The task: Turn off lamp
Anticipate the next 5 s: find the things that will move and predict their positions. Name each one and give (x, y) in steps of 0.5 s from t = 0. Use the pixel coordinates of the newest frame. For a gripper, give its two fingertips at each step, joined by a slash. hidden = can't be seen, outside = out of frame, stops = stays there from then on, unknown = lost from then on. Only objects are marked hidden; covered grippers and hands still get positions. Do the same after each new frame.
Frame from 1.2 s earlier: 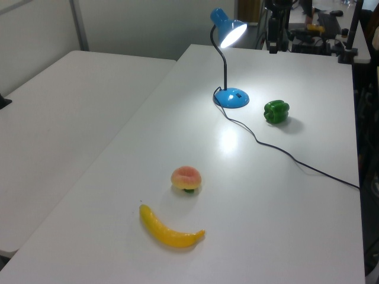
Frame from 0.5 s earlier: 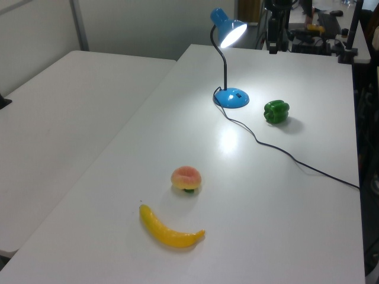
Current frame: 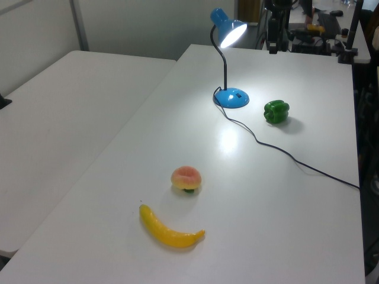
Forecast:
gripper: (278, 42)/(273, 54) (278, 43)/(273, 54) (276, 50)/(275, 53) (276, 52)/(276, 52) (275, 51)/(275, 51) (270, 52)/(270, 52) (266, 65)/(266, 65) (262, 79)/(262, 80) (256, 90)/(256, 90) (251, 94)/(251, 94) (247, 96)/(247, 96)

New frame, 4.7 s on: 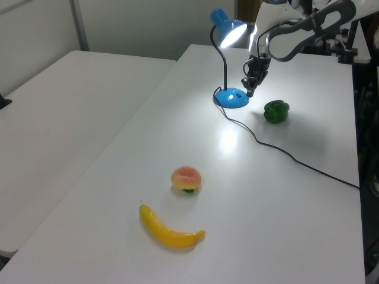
gripper: (249, 96)/(249, 96) (244, 95)/(244, 95) (241, 93)/(241, 93) (241, 95)/(241, 95) (241, 96)/(241, 96) (241, 97)/(241, 97) (242, 97)/(242, 97) (249, 94)/(249, 94) (247, 86)/(247, 86) (256, 69)/(256, 69) (275, 52)/(274, 56)

